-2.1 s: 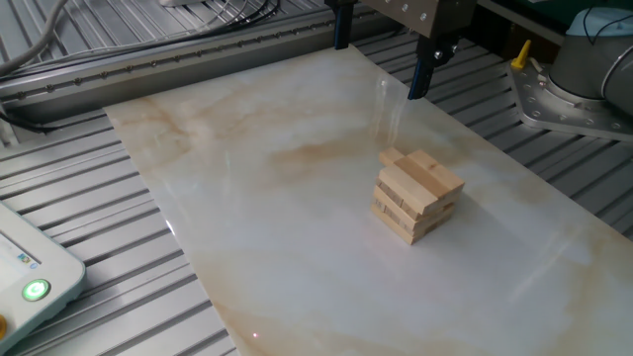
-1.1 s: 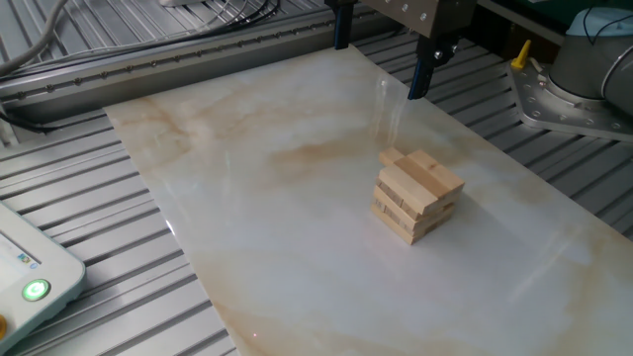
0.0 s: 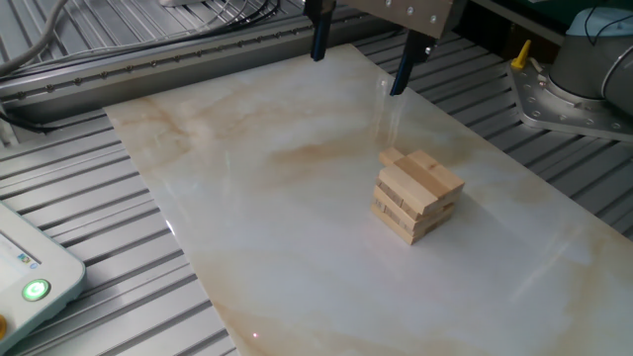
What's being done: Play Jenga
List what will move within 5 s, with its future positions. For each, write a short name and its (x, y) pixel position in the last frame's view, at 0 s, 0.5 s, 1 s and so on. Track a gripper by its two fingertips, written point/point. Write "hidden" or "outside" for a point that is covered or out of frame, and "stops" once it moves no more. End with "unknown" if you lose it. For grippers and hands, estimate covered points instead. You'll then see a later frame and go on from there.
gripper: (360, 72)/(354, 69) (359, 73)/(352, 71) (352, 65)/(345, 63) (351, 71)/(345, 70) (361, 78)/(355, 78) (364, 77)/(357, 76) (361, 55)/(354, 55) (353, 41)/(346, 40) (347, 38)/(340, 37) (350, 35)/(343, 34) (349, 55)/(343, 55)

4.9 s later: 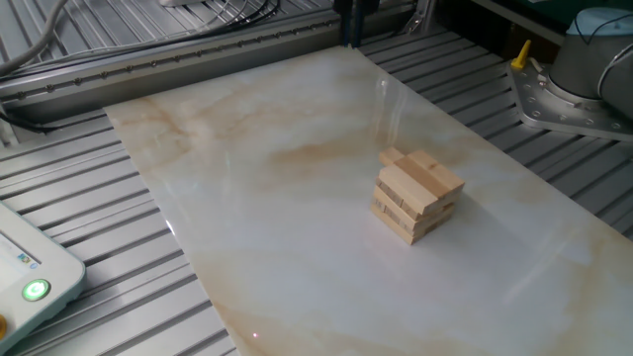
gripper: (352, 41)/(345, 41) (346, 73)/(340, 73) (343, 101)/(338, 101) (343, 114)/(330, 114) (355, 119)/(321, 118) (360, 118)/(326, 118) (371, 119)/(338, 121) (388, 120)/(356, 125) (391, 122)/(376, 125) (402, 117)/(358, 130) (391, 115)/(364, 124)

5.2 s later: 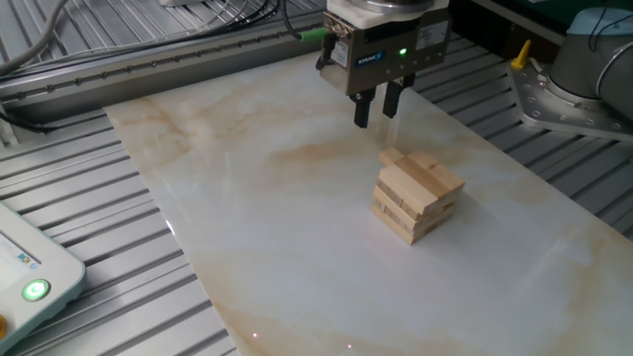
gripper: (384, 116)/(371, 122) (388, 118)/(369, 126) (389, 119)/(362, 128) (394, 118)/(352, 132) (389, 115)/(347, 129) (389, 113)/(348, 129) (395, 116)/(354, 132) (396, 118)/(355, 134) (394, 123)/(354, 138) (404, 116)/(365, 130) (419, 126)/(380, 141)

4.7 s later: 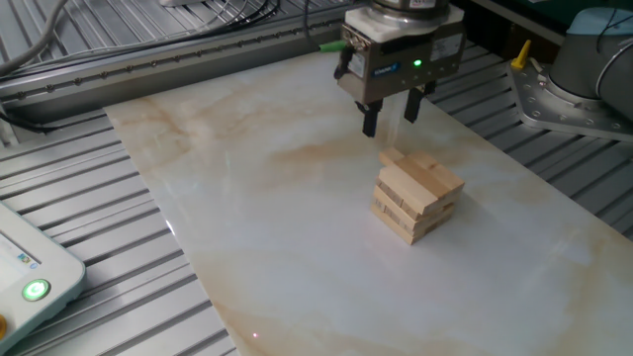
gripper: (410, 118)/(371, 132) (420, 131)/(382, 145) (416, 142)/(379, 156) (412, 153)/(376, 166) (408, 153)/(372, 166) (404, 152)/(369, 165) (407, 154)/(372, 168) (410, 156)/(375, 171) (410, 157)/(375, 172) (412, 158)/(378, 173) (417, 154)/(383, 171)

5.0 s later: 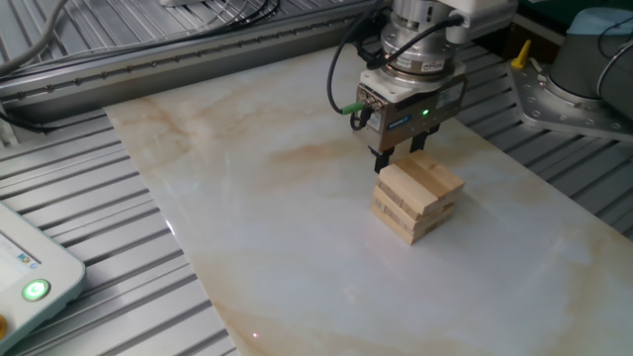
wooden Jenga block: (407, 171) (407, 171) (409, 170) (411, 169) (411, 169) (410, 169) (411, 167) (413, 166) (415, 165) stops
gripper: (417, 154)/(383, 172) (413, 156)/(388, 169) (412, 157)/(389, 169) (405, 162)/(394, 167) (401, 164)/(397, 166) (400, 164)/(397, 165) (401, 163)/(398, 164) (404, 161)/(400, 162) stops

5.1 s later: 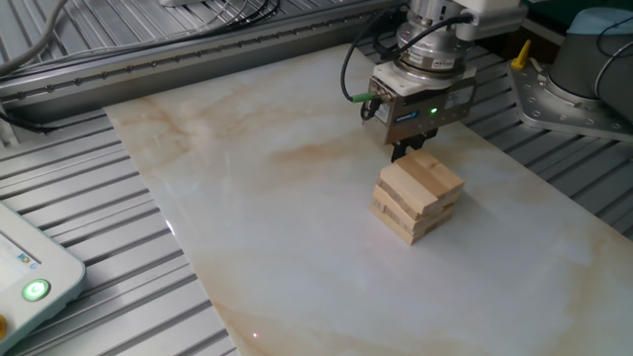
wooden Jenga block: (418, 162) (419, 160) (417, 157) (412, 154) (406, 149) (400, 143) (389, 138) (370, 134) (351, 128) (338, 136) (323, 151)
gripper: (408, 159)/(404, 160) (409, 157)/(406, 159) (407, 155)/(403, 156) (401, 150)/(398, 151) (396, 145)/(393, 146) (393, 141)/(389, 142) (385, 135)/(381, 136) (365, 132)/(362, 134) (347, 123)/(343, 125) (328, 129)/(324, 130) (316, 146)/(311, 148)

